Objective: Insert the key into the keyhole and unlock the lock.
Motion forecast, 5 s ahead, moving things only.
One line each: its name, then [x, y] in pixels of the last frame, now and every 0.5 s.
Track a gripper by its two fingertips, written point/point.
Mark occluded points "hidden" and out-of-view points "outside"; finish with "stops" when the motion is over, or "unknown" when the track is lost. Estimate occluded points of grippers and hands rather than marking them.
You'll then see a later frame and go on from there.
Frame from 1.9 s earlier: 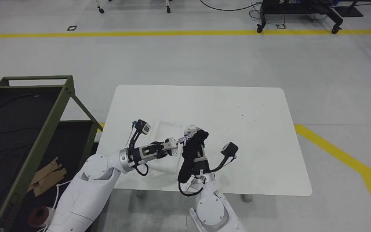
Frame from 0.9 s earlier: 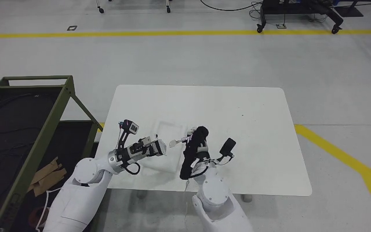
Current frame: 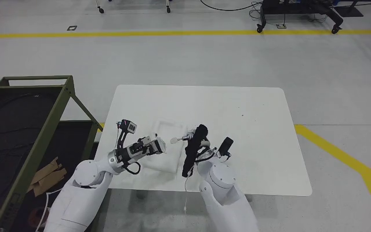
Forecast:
black fabric-covered chain lock: [194, 148] [198, 143] [196, 141] [194, 139] [191, 139] [191, 141] [191, 142] [191, 143] [191, 143] stops
small silver key: [176, 140] [180, 133] [178, 131] [176, 130] [174, 131] [173, 134] [174, 135] [174, 135] [174, 136] [174, 138] [174, 140]
robot's left gripper: [166, 144]/[155, 136] [169, 143]/[161, 133] [171, 135]/[169, 131] [170, 134]/[169, 131] [169, 133]/[168, 132] [169, 135]/[169, 135] [171, 136]/[171, 135] [172, 136]/[172, 136] [173, 137]/[173, 137] [174, 139]/[174, 139] [175, 142]/[175, 142]
robot's right gripper: [193, 129]/[192, 130] [196, 124]/[196, 125] [195, 119]/[195, 119] [192, 117]/[192, 118] [190, 118]/[190, 119] [190, 120]/[189, 120] [190, 120]/[189, 120] [188, 121]/[188, 122] [189, 121]/[188, 122] [188, 124]/[188, 124] [186, 124]/[185, 125]

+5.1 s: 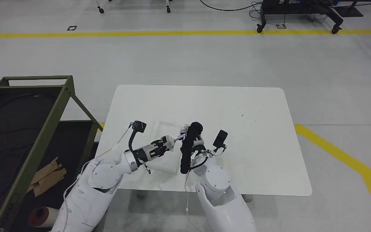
black fabric-covered chain lock: [190, 146] [189, 147] [189, 148] [188, 149] [187, 150] [186, 150] [186, 151] [185, 152] [192, 145] stops
robot's left gripper: [175, 142]/[175, 142] [173, 144]/[173, 144] [174, 145]/[174, 145] [172, 144]/[172, 144] [171, 143]/[171, 143] [170, 143]/[170, 143] [168, 143]/[169, 144] [166, 142]/[167, 143] [146, 136]/[168, 156] [159, 137]/[181, 150] [172, 139]/[190, 157]
robot's right gripper: [185, 124]/[185, 125] [184, 126]/[184, 126] [184, 128]/[184, 128] [184, 128]/[184, 129] [183, 130]/[183, 131] [183, 130]/[182, 131] [182, 131]/[182, 131] [180, 133]/[180, 133] [198, 119]/[198, 119] [194, 120]/[193, 120] [194, 121]/[194, 122]

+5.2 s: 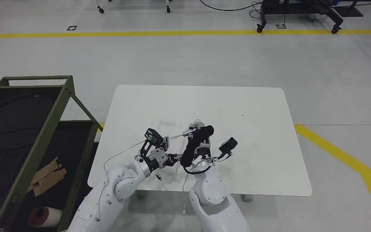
black fabric-covered chain lock: [195, 144] [195, 145] [195, 146] [200, 145] [203, 144] [206, 140] [206, 136] [202, 142] [201, 146] [205, 147] [202, 151]
small silver key: [176, 137] [176, 139] [176, 140] [183, 140] [190, 142] [193, 137] stops
robot's left gripper: [170, 140]/[189, 157] [181, 145]/[194, 159] [192, 154]/[192, 154] [193, 158]/[193, 159] [188, 157]/[189, 157] [190, 154]/[192, 155] [177, 143]/[191, 150] [170, 141]/[182, 152] [174, 142]/[187, 153] stops
robot's right gripper: [197, 120]/[197, 120] [193, 122]/[193, 123] [194, 124]/[194, 124] [207, 117]/[207, 117] [215, 116]/[215, 116] [219, 114]/[218, 114] [219, 113]/[219, 113] [213, 119]/[214, 120] [206, 120]/[225, 137] [212, 121]/[236, 135] [201, 124]/[235, 123]

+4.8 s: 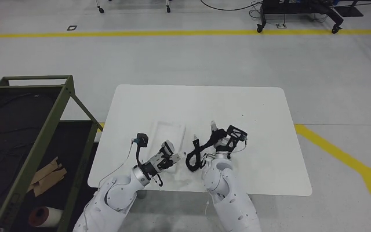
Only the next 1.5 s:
robot's left gripper: [173, 145]/[185, 155] [173, 145]/[183, 155] [170, 143]/[178, 153] [165, 143]/[171, 153]
robot's right gripper: [210, 122]/[235, 134] [200, 140]/[225, 121] [210, 135]/[229, 111] [212, 141]/[231, 117]

